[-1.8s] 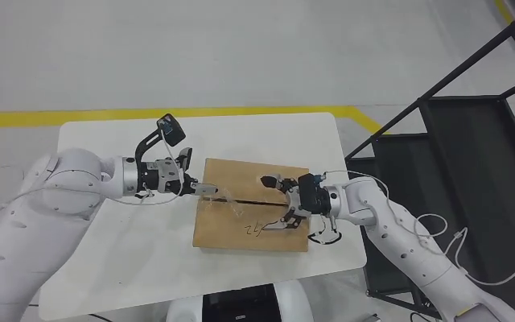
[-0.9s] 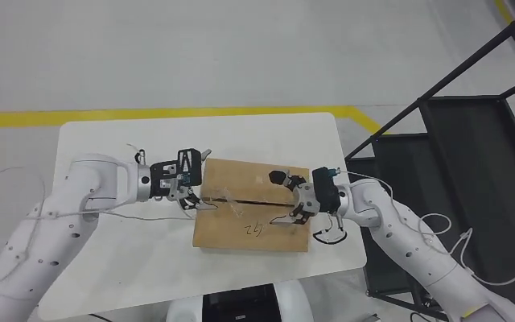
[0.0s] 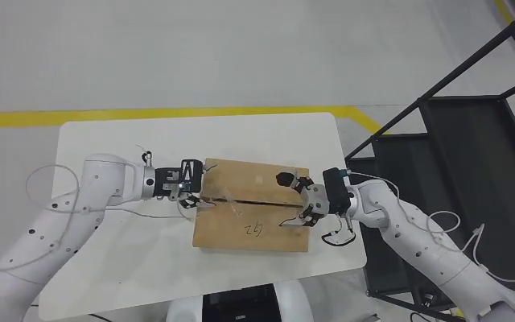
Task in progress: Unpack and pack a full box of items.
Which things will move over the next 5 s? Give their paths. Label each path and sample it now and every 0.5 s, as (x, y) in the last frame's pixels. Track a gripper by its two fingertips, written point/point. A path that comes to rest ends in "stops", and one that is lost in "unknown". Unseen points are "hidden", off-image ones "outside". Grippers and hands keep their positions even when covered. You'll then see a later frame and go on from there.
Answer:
clear packing tape strip: (259, 203) (256, 200) (255, 186) (250, 188) (253, 185) (261, 179) (265, 172) (266, 171) (266, 174) stops
robot's left gripper: (216, 163)/(214, 209) (220, 187)/(220, 187) (223, 156)/(223, 156) (207, 163)/(207, 163) (218, 160)/(219, 160) (234, 146)/(234, 147) (260, 142)/(260, 143) (231, 128)/(232, 131) (232, 100)/(246, 151) (218, 100)/(238, 148) (187, 114)/(213, 161)
robot's right gripper: (282, 230)/(277, 174) (284, 230)/(278, 174) (278, 238)/(270, 182) (275, 245)/(266, 193) (279, 246)/(271, 197) (299, 238)/(291, 184) (298, 263)/(285, 208) (300, 247)/(289, 194) (293, 227)/(289, 178) (260, 185)/(275, 145) (251, 172)/(268, 143)

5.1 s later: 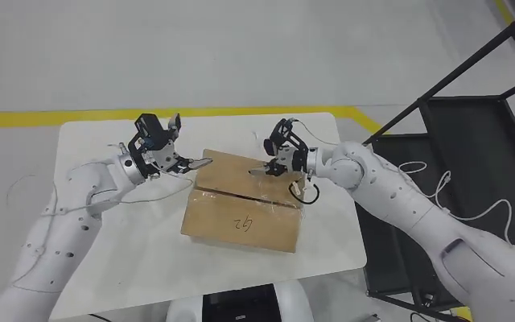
brown cardboard box: (245, 201) (245, 201) (245, 201) (244, 203) (243, 204) (244, 202) (255, 193) (270, 181) (272, 180) stops
clear packing tape strip: (266, 177) (266, 177) (266, 175) (267, 179) (270, 181) (283, 173) (299, 159) (312, 143) (313, 141) (313, 139) (314, 133)
robot's left gripper: (185, 116)/(211, 163) (180, 124)/(207, 171) (184, 125)/(210, 173) (193, 126)/(217, 176) (172, 142)/(199, 180) (154, 149)/(186, 183) (181, 158)/(206, 195) (200, 150)/(220, 189) (230, 152)/(239, 202) (235, 148)/(243, 195) (234, 151)/(243, 198)
robot's right gripper: (249, 175)/(265, 145) (257, 179)/(269, 148) (253, 172)/(260, 155) (252, 157)/(252, 157) (255, 165)/(255, 165) (272, 161)/(272, 160) (289, 145)/(290, 144) (311, 140)/(311, 140) (309, 136)/(309, 136) (314, 130)/(314, 130) (329, 109)/(329, 109)

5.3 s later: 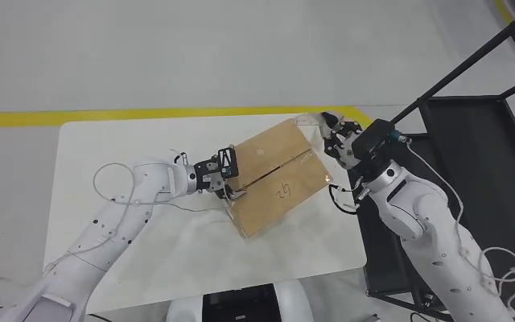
clear packing tape strip: (314, 130) (284, 143) (274, 152) (285, 143) (312, 120) (327, 109) (343, 109) (354, 101) (336, 102) (296, 120) (276, 137)
robot's right gripper: (316, 115)/(316, 115) (271, 136)/(271, 136) (254, 155)/(255, 155) (261, 136)/(261, 135) (324, 99)/(324, 99) (331, 87)/(332, 87) (357, 86)/(357, 86) (385, 70)/(385, 70) (342, 78)/(343, 78) (293, 102)/(293, 101) (256, 130)/(257, 130)

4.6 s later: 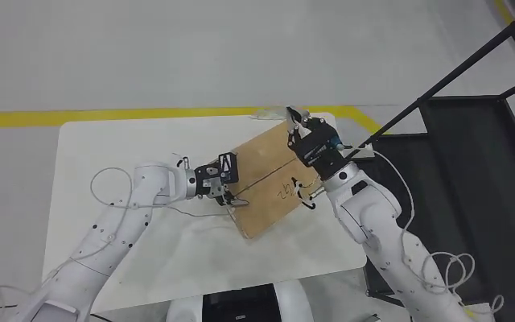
brown cardboard box: (271, 178) (271, 178) (270, 178) (269, 177) (268, 177) (265, 180) (260, 185) (254, 191) (251, 194) (249, 197) (247, 199)
clear packing tape strip: (288, 123) (273, 140) (265, 151) (262, 159) (265, 158) (263, 166) (257, 179) (248, 191) (243, 194) (240, 196) (238, 198)
robot's left gripper: (240, 159)/(246, 207) (238, 158)/(244, 206) (232, 157)/(239, 205) (229, 147)/(239, 197) (190, 133)/(210, 182) (166, 135)/(192, 180) stops
robot's right gripper: (284, 108)/(285, 108) (254, 133)/(255, 133) (252, 153)/(253, 153) (242, 159)/(242, 159) (252, 154)/(252, 154) (262, 149)/(262, 149) (231, 189)/(232, 189) (218, 207)/(218, 206) (210, 208)/(210, 207) (209, 208)/(209, 207) (204, 219)/(213, 193)

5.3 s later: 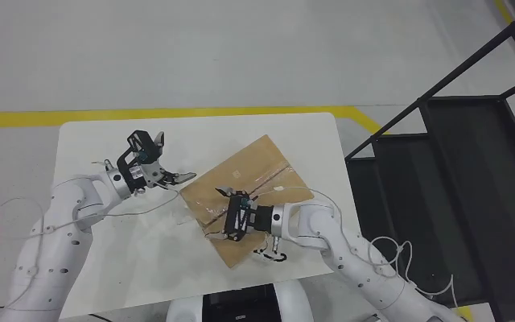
robot's left gripper: (169, 136)/(195, 178) (166, 130)/(194, 172) (160, 129)/(190, 170) (157, 130)/(188, 170) (155, 131)/(186, 170) (154, 132)/(186, 171) (152, 131)/(184, 170) (150, 131)/(183, 170) (187, 152)/(202, 193) (180, 175)/(189, 211) (174, 196)/(184, 233)
robot's right gripper: (207, 241)/(218, 187) (239, 192)/(263, 144) (250, 196)/(265, 164) (255, 205)/(262, 170) (240, 218)/(247, 184) (220, 247)/(225, 205) (202, 264)/(203, 214) (194, 278)/(193, 228) (209, 267)/(205, 213) (244, 209)/(251, 164) (290, 189)/(297, 148)

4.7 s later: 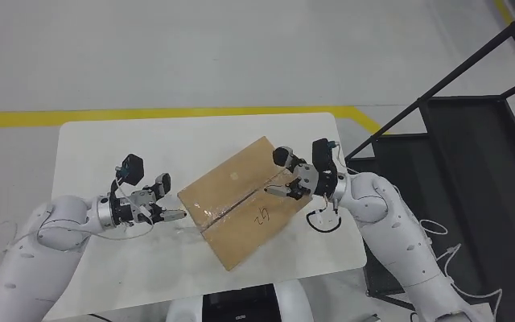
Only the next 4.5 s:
brown cardboard box: (245, 203) (245, 203) (245, 203) (249, 194) (252, 186) (253, 182) stops
clear packing tape strip: (234, 204) (234, 204) (234, 204) (238, 194) (240, 185) (239, 180) (239, 180) stops
robot's left gripper: (175, 180)/(184, 217) (171, 198)/(185, 233) (177, 202)/(194, 235) (181, 189)/(198, 220) (176, 163)/(200, 188) (167, 180)/(183, 208) (174, 171)/(169, 202) (190, 163)/(189, 182) (201, 179)/(200, 195) (194, 171)/(195, 187)
robot's right gripper: (266, 194)/(274, 152) (291, 194)/(298, 153) (292, 195)/(300, 154) (292, 194)/(301, 155) (291, 192)/(301, 154) (286, 196)/(295, 156) (287, 198)/(295, 155) stops

